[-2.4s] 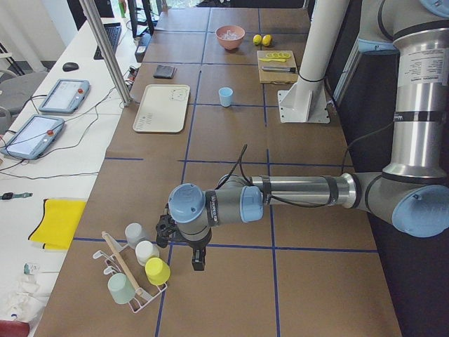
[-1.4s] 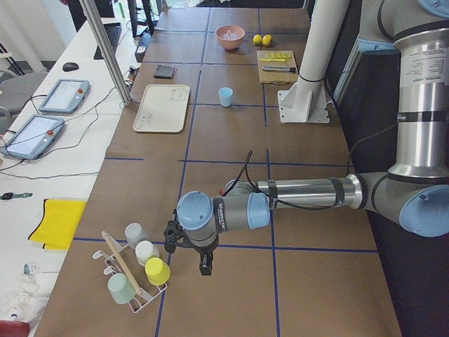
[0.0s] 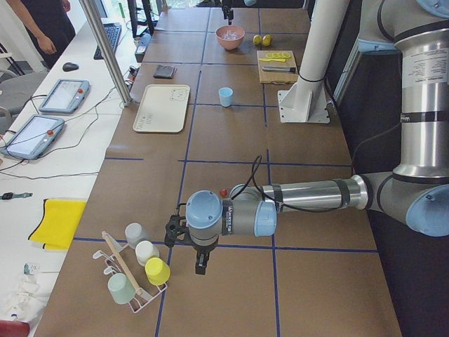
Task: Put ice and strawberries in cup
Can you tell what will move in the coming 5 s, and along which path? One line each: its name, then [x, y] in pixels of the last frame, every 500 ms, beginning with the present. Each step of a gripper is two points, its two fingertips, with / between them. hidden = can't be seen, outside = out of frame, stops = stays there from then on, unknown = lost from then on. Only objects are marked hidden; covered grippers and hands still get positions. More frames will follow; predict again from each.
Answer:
clear ice cube: [229, 35] [229, 35] [229, 35] [229, 35] [229, 33] [229, 32] [228, 38] [227, 51] [226, 64] [226, 76] [226, 87]
left gripper: [200, 274]/[202, 266] [200, 274]/[202, 266] [201, 274]/[203, 266] [201, 274]/[203, 266] [200, 274]/[202, 266] [200, 274]/[202, 266] [199, 271]/[201, 263] [196, 263]/[199, 256] [193, 256]/[196, 250] [192, 252]/[196, 246] [196, 252]/[199, 246]
right gripper: [230, 25]/[226, 20] [231, 27]/[227, 23] [232, 30]/[228, 26] [232, 32]/[228, 28] [230, 32]/[228, 29] [229, 32]/[228, 30] [228, 38]/[228, 36] [227, 52]/[227, 50] [226, 65]/[226, 63] [225, 77]/[226, 75] [226, 87]/[226, 85]

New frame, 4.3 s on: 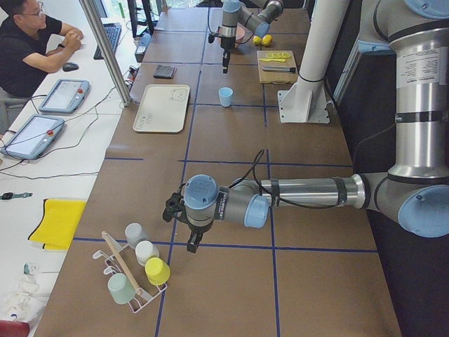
clear ice cube: [225, 72] [226, 82] [227, 89] hidden hidden hidden hidden hidden hidden hidden hidden
left gripper: [191, 252]/[195, 246] [194, 252]/[198, 246] [197, 252]/[200, 246] [198, 253]/[201, 246] [198, 254]/[201, 247] [199, 254]/[202, 247] stops
right gripper: [225, 73]/[225, 71] [226, 83]/[226, 81] [225, 87]/[226, 85] [223, 82]/[223, 79] [220, 63]/[220, 59] [221, 47]/[222, 44] [227, 39]/[228, 36] [232, 32]/[233, 28] [231, 34]/[232, 30] stops

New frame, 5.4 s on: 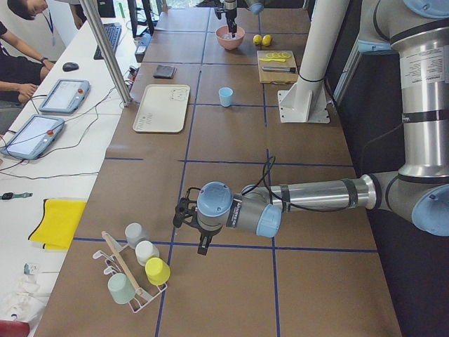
clear ice cube: [234, 36] [234, 36] [233, 36] [233, 33] [231, 38] [229, 54] [227, 71] [227, 77] [227, 82] [227, 88] hidden
right gripper: [233, 37]/[233, 34] [234, 38]/[233, 35] [234, 37]/[233, 35] [233, 34]/[233, 32] [231, 39]/[231, 37] [229, 55]/[229, 53] [227, 71]/[227, 69] [227, 78]/[227, 75] [227, 83]/[227, 81] [227, 88]/[227, 86] [221, 71]/[221, 67]

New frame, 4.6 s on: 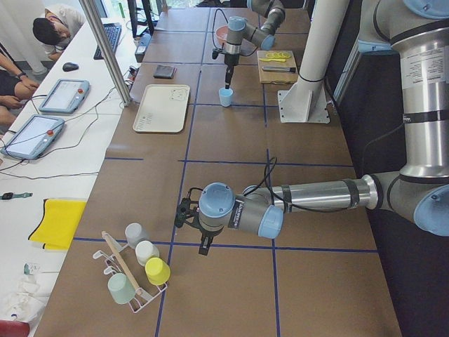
right gripper: [227, 89]/[227, 86] [220, 67]/[220, 64] [214, 46]/[214, 43] [220, 36]/[219, 31] [225, 35]/[221, 29] [227, 36]/[222, 30] [228, 37]/[223, 32] [228, 38]/[225, 34] [227, 38]/[227, 36] [225, 39]/[225, 37] [222, 41]/[222, 39]

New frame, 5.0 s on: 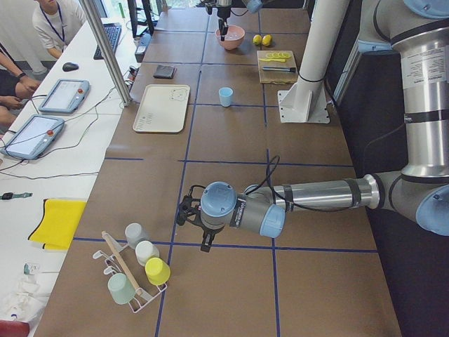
red strawberry: hidden hidden hidden hidden hidden hidden hidden [223, 192] [223, 192] [223, 192] [222, 160]
clear ice cube: [222, 40] [223, 63] [224, 84] hidden hidden hidden hidden hidden hidden hidden hidden
left gripper: [205, 251]/[208, 245] [205, 251]/[208, 244] [206, 249]/[208, 242] [207, 239]/[209, 232] [208, 229]/[209, 222] [209, 218]/[210, 212] [215, 212]/[215, 206] [221, 206]/[221, 200] [224, 202]/[224, 196] [224, 198]/[224, 193] [223, 164]/[223, 160]
right gripper: [222, 41]/[222, 39] [223, 64]/[223, 61] [224, 84]/[224, 82] [222, 74]/[222, 71] [219, 64]/[219, 60] [216, 53]/[216, 49] [217, 39]/[217, 35] [217, 24]/[217, 21] [217, 17]/[217, 15] stops

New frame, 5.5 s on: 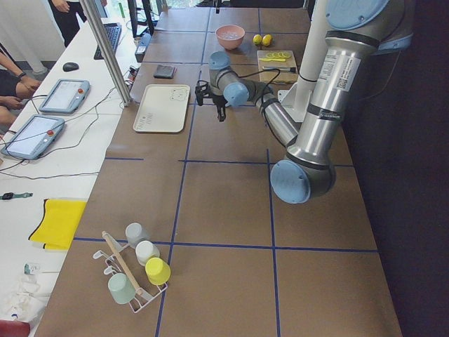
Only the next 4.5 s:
red strawberry: [222, 118] [223, 109] [224, 99] [225, 90] hidden hidden hidden hidden hidden hidden
left gripper: [222, 121]/[222, 117] [223, 111]/[223, 108] [224, 101]/[224, 98] [225, 91]/[226, 89] [217, 110]/[216, 107] [208, 131]/[206, 127] [198, 166]/[195, 161] [187, 218]/[184, 212] [190, 235]/[188, 229] [197, 243]/[196, 236]

